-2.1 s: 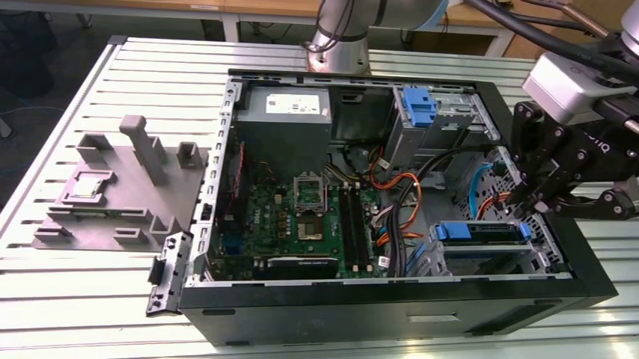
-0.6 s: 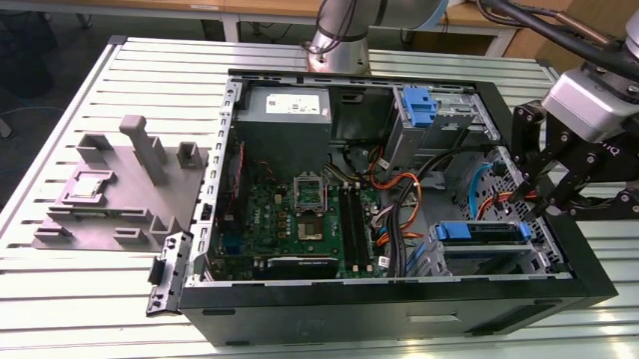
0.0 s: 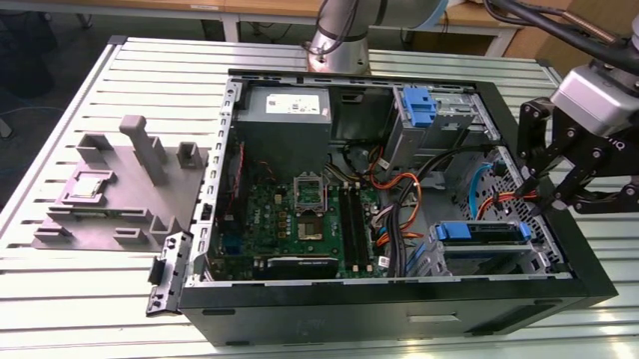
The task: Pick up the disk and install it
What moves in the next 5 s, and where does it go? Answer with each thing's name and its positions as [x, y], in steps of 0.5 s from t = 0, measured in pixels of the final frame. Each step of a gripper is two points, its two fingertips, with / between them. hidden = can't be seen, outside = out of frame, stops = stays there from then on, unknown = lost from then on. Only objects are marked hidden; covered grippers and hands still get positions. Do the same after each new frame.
gripper: [524, 194]/[539, 210] [526, 190]/[541, 205] [531, 190]/[546, 204] [534, 190]/[550, 204] [534, 190]/[551, 203] [539, 190]/[557, 202] stops

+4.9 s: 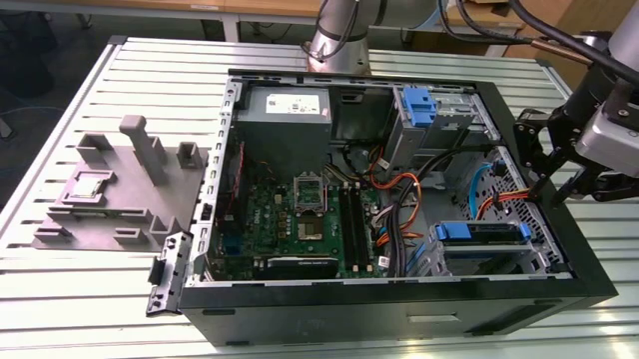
gripper: [537, 192]/[557, 201] [533, 190]/[553, 199] [532, 189]/[552, 198] [534, 189]/[554, 197] [534, 189]/[555, 196] [533, 190]/[553, 196] [532, 192]/[552, 198] [530, 192]/[551, 198] [530, 193]/[550, 199] [536, 192]/[548, 196] [544, 192]/[544, 192]

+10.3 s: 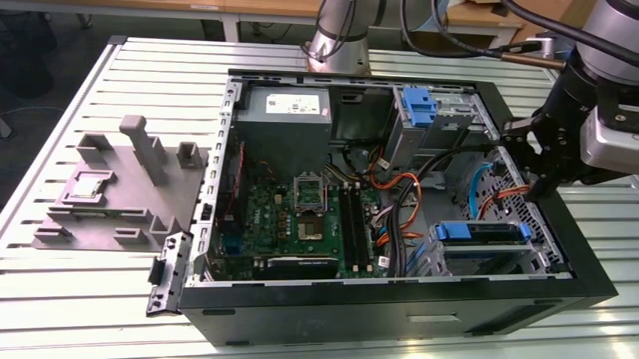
gripper: [539, 190]/[546, 191] [535, 191]/[541, 192] [540, 191]/[546, 192] [546, 191]/[552, 193] [547, 192]/[555, 193] [544, 191]/[558, 194] stops

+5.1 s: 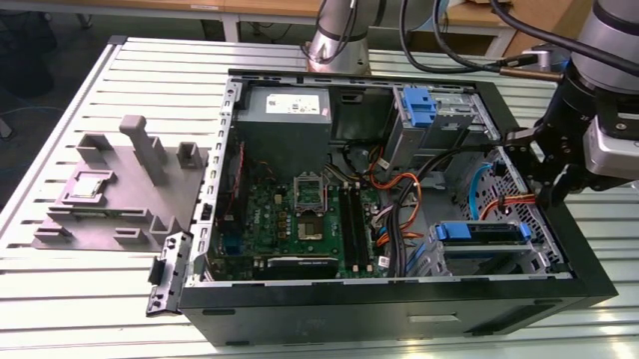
gripper: [543, 197]/[557, 199] [543, 198]/[556, 200] [548, 196]/[555, 197] [547, 195]/[554, 196] [539, 195]/[546, 196] [540, 197]/[546, 198] [541, 200]/[547, 202] [540, 201]/[546, 203] [537, 202]/[543, 204] stops

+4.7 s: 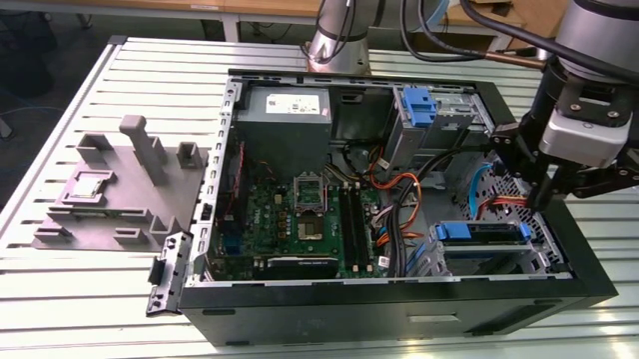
gripper: [535, 203]/[542, 205] [530, 203]/[536, 205] [527, 202]/[533, 204] [527, 204]/[534, 207] [527, 206]/[533, 209] [526, 207]/[531, 211] stops

